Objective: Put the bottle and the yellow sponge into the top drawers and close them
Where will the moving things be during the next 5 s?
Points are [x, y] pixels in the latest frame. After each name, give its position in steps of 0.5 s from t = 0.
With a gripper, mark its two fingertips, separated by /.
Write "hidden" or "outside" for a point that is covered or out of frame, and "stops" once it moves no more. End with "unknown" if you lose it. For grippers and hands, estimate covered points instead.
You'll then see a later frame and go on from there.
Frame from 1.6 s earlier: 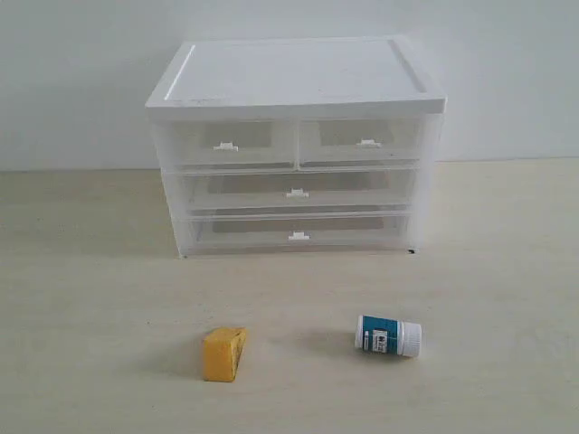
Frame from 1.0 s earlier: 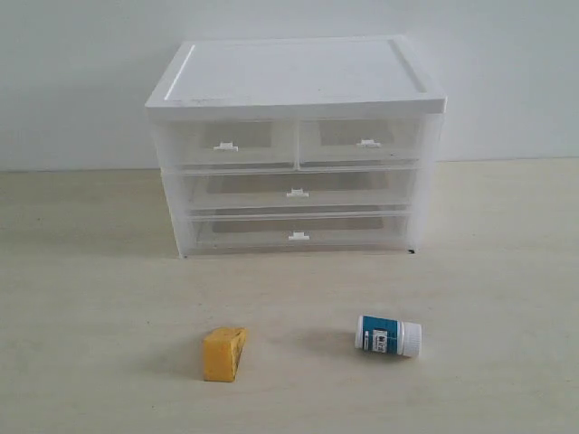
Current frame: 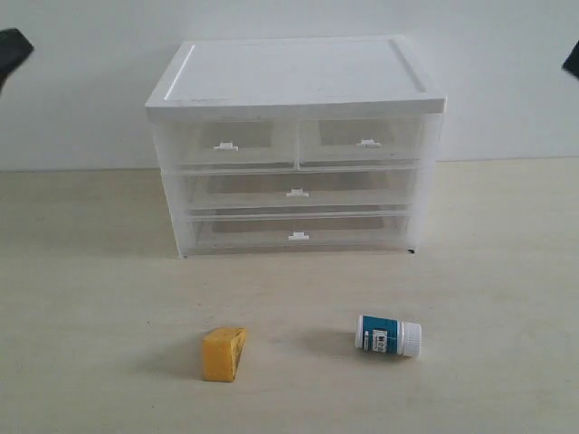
small clear drawer: [362, 142] [362, 142] [362, 142] [362, 142] [362, 142] [362, 142] [362, 142] [362, 142] [362, 143] [363, 148] [368, 158]
robot's left gripper: [28, 39]/[30, 38] [142, 122]/[143, 121] [150, 143]/[151, 142] [155, 149]/[157, 148] stops
robot's right gripper: outside [513, 128]/[513, 128] [472, 140]/[472, 140] [412, 145]/[412, 145] [370, 134]/[386, 151] [366, 127]/[381, 146] [358, 131]/[374, 148] [365, 142]/[370, 147] [360, 154]/[364, 156] [363, 163]/[366, 165] [368, 183]/[371, 184]

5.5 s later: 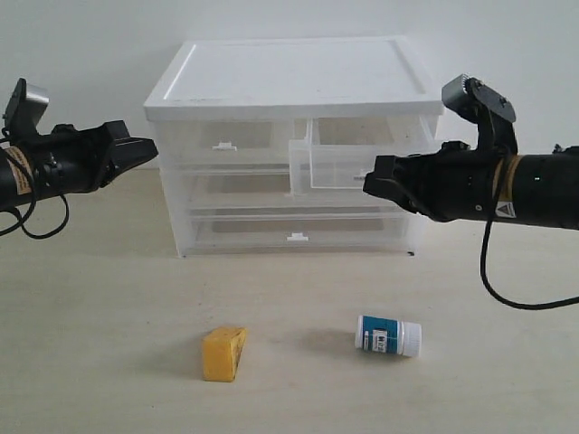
robot's right gripper: [364, 189]/[367, 190] [323, 269]/[352, 265] [294, 262]/[326, 236] [326, 319]/[362, 289] [396, 276]/[435, 241] [356, 322]/[383, 276] [368, 357]/[383, 307] [374, 348]/[384, 317] [357, 325]/[371, 296] [248, 254]/[265, 214] [340, 85]/[359, 45]

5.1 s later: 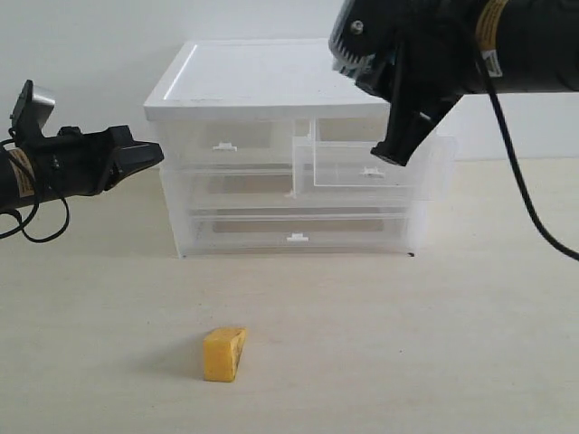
white bottle with teal label: hidden hidden hidden hidden [349, 159] [349, 159] [349, 149] [349, 139] [349, 133] stops
small clear drawer: [369, 162] [369, 162] [369, 162] [369, 162] [369, 162] [369, 162] [367, 154] [364, 147] [363, 142] stops
robot's right gripper: [364, 77]/[382, 37] [352, 123]/[360, 87] [358, 133]/[365, 96] [348, 134]/[358, 88] [320, 107]/[346, 66] [400, 170]/[402, 168] [365, 177]/[365, 177] [363, 144]/[363, 144] [363, 137]/[363, 137] [394, 162]/[394, 162] [411, 157]/[411, 157]

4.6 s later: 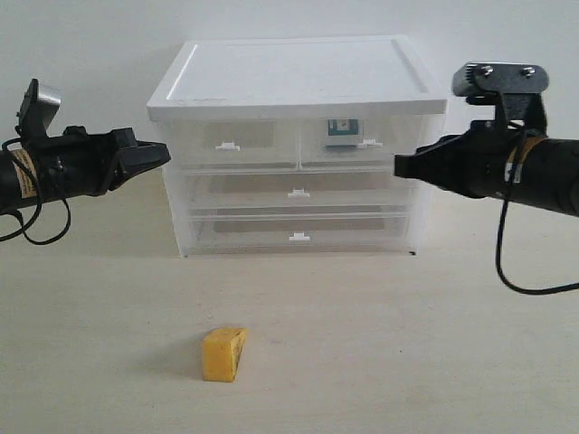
robot's left gripper: [166, 152]/[167, 151] [168, 156]/[170, 156] [202, 148]/[211, 137] [217, 156]/[230, 132] [234, 161]/[247, 140] [242, 158]/[250, 149] [242, 162]/[243, 160] [236, 165]/[237, 163] [230, 167]/[241, 152] [214, 154]/[220, 136] [229, 153]/[236, 137]
robot's right gripper: [421, 155]/[421, 155] [410, 157]/[410, 157] [411, 145]/[411, 145] stops

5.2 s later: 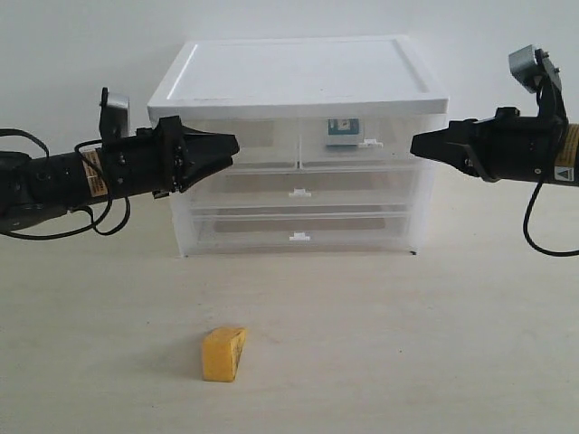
white bottle with teal label: [349, 133] [347, 133] [340, 139] [333, 134] [336, 133] stops
small clear drawer: [363, 142] [361, 142] [354, 148] [346, 142] [350, 142] stops
small clear drawer: [232, 145] [230, 145] [221, 155] [215, 145] [216, 152] [216, 159] [211, 175] [210, 179] [205, 193] stops
white plastic drawer cabinet: [298, 147] [296, 147] [287, 154] [281, 147] [284, 148] stops
robot's left gripper: [231, 154]/[239, 140] [227, 151]/[228, 148] [220, 166]/[222, 163] [213, 153]/[216, 150] [219, 152]/[221, 149] [223, 174]/[225, 172] [212, 200]/[215, 198] [208, 212]/[223, 199] [160, 299]/[189, 297] [186, 323]/[232, 341] [209, 346]/[241, 357]
robot's right gripper: [412, 145]/[412, 145] [412, 145]/[412, 145] [408, 142]/[408, 142] [310, 126]/[310, 126] [319, 107]/[319, 107] [324, 88]/[324, 88] [323, 89]/[323, 89] [315, 95]/[315, 95] [309, 105]/[309, 105] [308, 111]/[308, 111] [309, 114]/[309, 114]

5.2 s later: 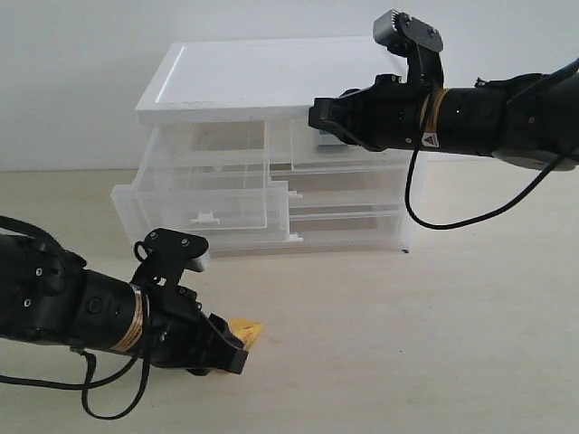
yellow sponge wedge: [232, 343] [223, 303] [127, 125] [183, 133] [207, 178] [209, 196] [209, 198] [211, 170] [216, 153] [221, 141] [223, 138]
small clear drawer: [205, 193] [205, 193] [205, 193] [205, 193] [205, 193] [205, 194] [204, 194] [206, 173] [212, 158] [219, 147] [221, 145]
robot's left gripper: [214, 348]/[240, 359] [220, 332]/[248, 352] [106, 136]/[145, 144] [166, 144]/[198, 150] [191, 150]/[222, 155] [177, 126]/[226, 132] [126, 242]/[148, 244] [176, 207]/[179, 208] [196, 162]/[198, 162] [206, 151]/[209, 151] [176, 127]/[178, 127]
robot's right gripper: [309, 115]/[309, 115] [309, 115]/[309, 115] [309, 116]/[309, 116] [310, 116]/[310, 116] [313, 121]/[313, 121] [315, 123]/[315, 123] [315, 123]/[315, 123] [316, 123]/[316, 123] [316, 123]/[316, 123] [316, 128]/[316, 128] [332, 101]/[332, 101]

